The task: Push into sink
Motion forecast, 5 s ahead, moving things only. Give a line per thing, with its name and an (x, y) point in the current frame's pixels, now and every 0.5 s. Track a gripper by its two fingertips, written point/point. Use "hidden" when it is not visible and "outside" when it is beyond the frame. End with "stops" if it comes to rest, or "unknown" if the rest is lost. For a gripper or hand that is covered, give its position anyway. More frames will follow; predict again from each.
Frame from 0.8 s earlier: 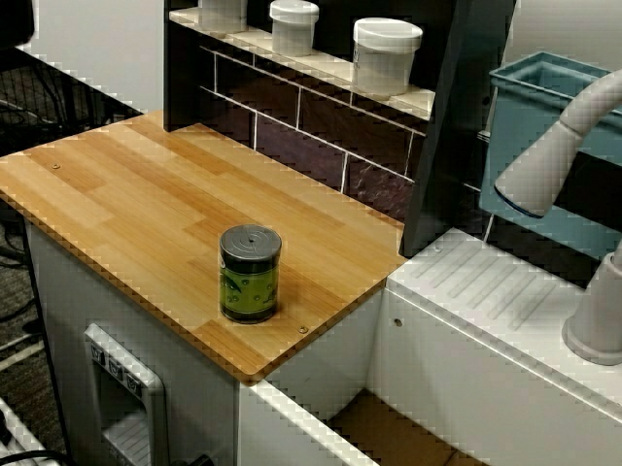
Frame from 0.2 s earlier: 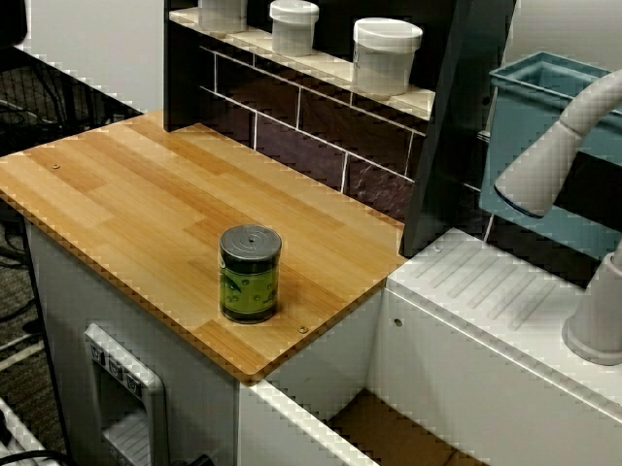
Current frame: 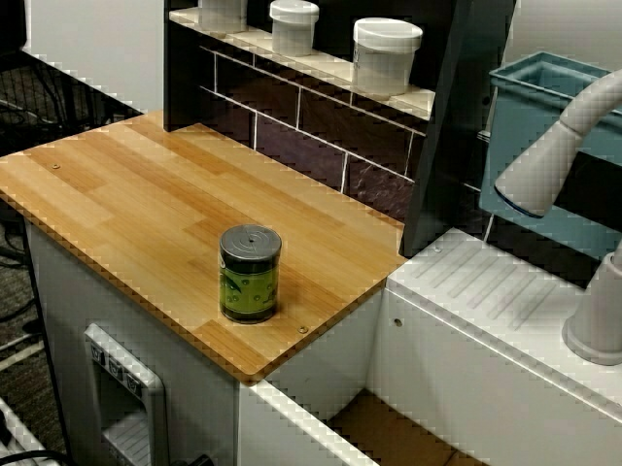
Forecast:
black robot gripper: outside outside (53, 82)/(41, 70) (72, 123)/(65, 110) (90, 164)/(89, 149) (109, 210)/(113, 192) (105, 200)/(104, 183) (100, 188)/(97, 173) (117, 228)/(114, 211) (143, 254)/(140, 236) (190, 288)/(189, 269)

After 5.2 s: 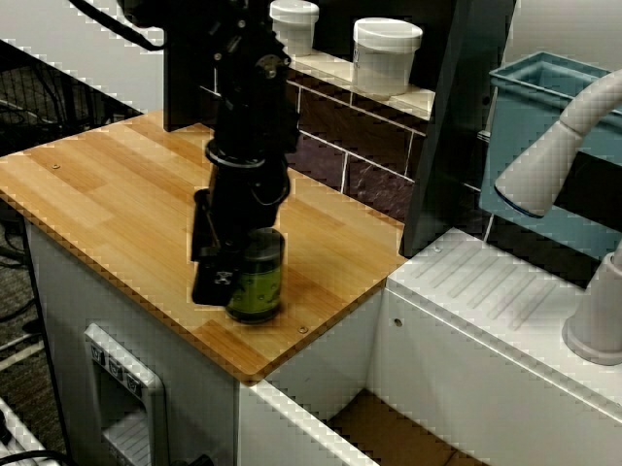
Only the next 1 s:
green tin can: (254, 276) (335, 289) (397, 422)
black robot gripper: (211, 303)/(211, 282) (298, 313)/(295, 293) (322, 336)/(318, 314)

